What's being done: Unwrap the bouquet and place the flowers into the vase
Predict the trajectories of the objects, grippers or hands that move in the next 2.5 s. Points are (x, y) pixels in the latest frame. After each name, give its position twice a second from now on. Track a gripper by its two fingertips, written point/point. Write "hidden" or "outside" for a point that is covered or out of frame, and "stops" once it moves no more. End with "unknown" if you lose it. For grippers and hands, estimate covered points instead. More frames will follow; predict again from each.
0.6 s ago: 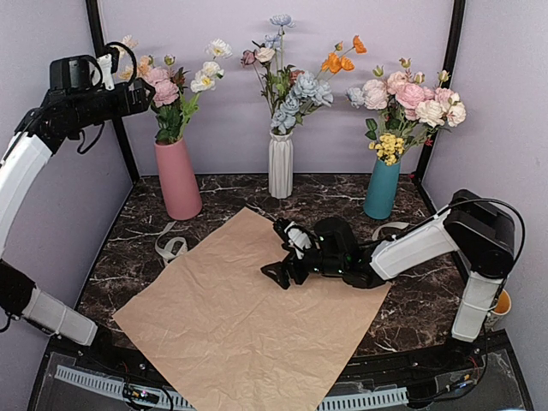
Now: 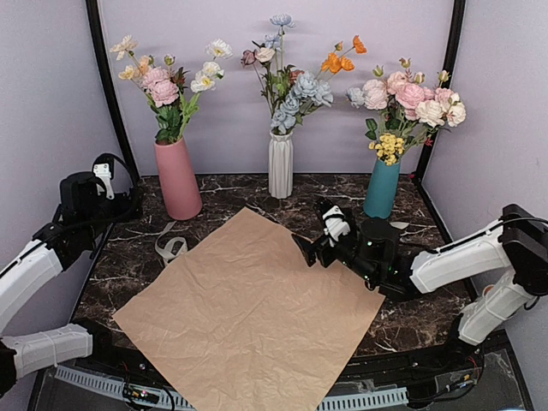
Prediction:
robot's left gripper: (110, 195)/(142, 192) (123, 224)/(153, 222) (122, 218)/(152, 216) (121, 215)/(149, 214) (127, 218)/(154, 219) (127, 217)/(155, 219)
robot's right gripper: (293, 235)/(323, 211) (392, 190)/(427, 191) (407, 225)/(440, 225) (414, 212)/(444, 214) (407, 214)/(435, 212) (405, 214)/(433, 211)

